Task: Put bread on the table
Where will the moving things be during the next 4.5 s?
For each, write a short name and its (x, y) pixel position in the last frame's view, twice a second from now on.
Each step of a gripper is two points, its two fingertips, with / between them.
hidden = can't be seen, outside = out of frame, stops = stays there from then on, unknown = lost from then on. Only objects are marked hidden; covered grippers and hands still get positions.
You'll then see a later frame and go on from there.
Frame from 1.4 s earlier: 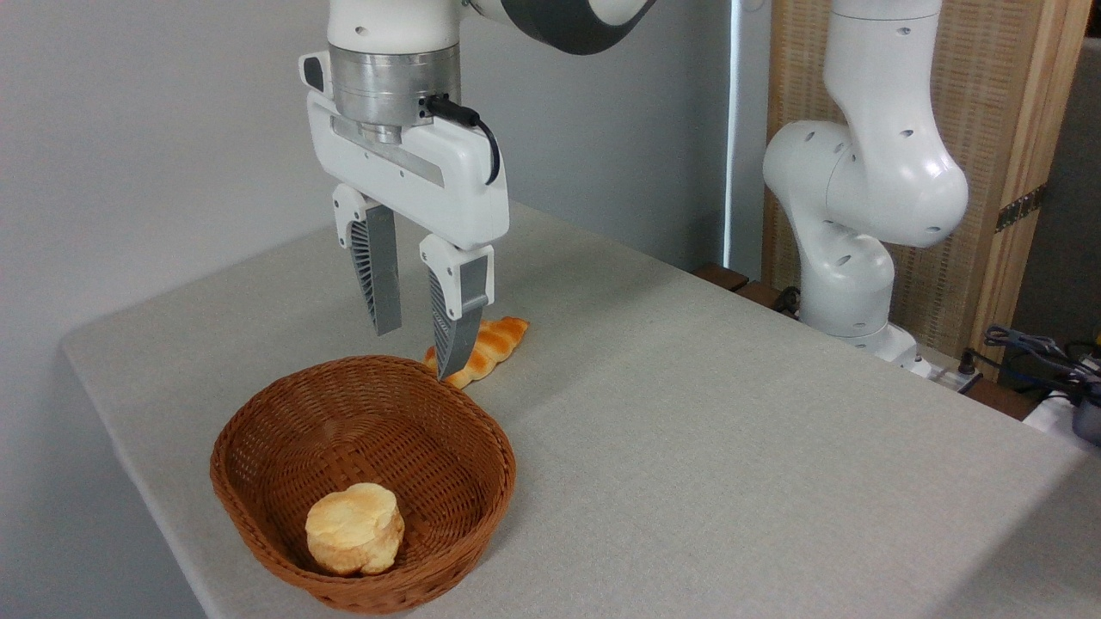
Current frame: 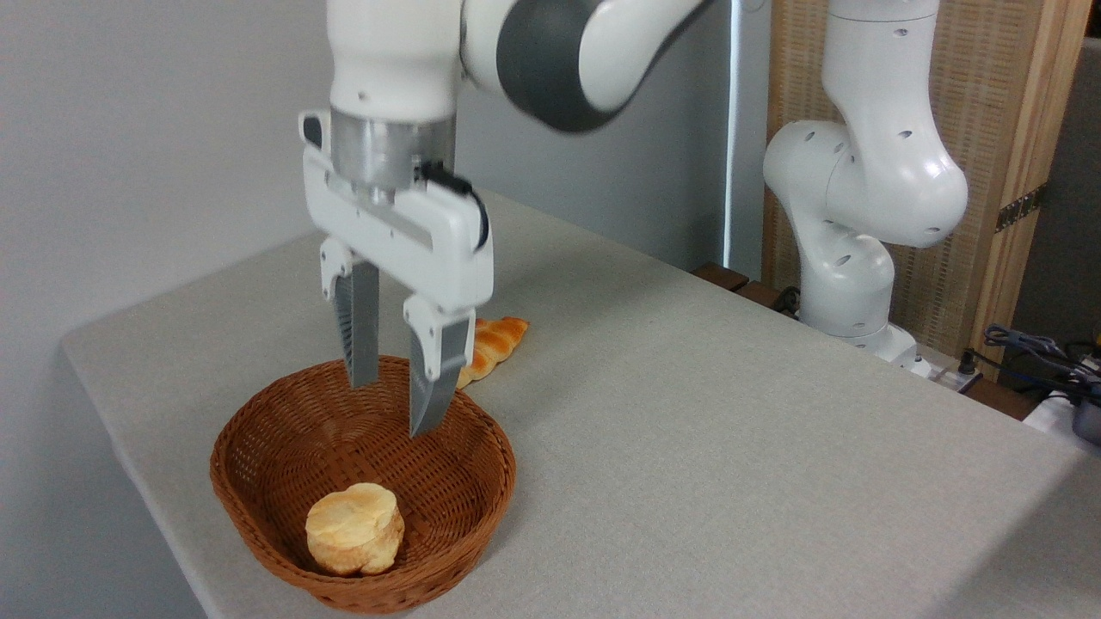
round knotted bread roll: (354, 528) (354, 528) (351, 521) (353, 512) (356, 506) (407, 415) (484, 353) (534, 356) (546, 374) (550, 377)
robot gripper: (361, 385)/(418, 435) (337, 470)/(392, 524) (333, 497)/(386, 549) (337, 502)/(379, 548) (342, 504)/(370, 538) (395, 411)/(425, 447) (470, 347)/(503, 382) (520, 350)/(551, 381) (524, 368)/(556, 400) (449, 331)/(494, 370)

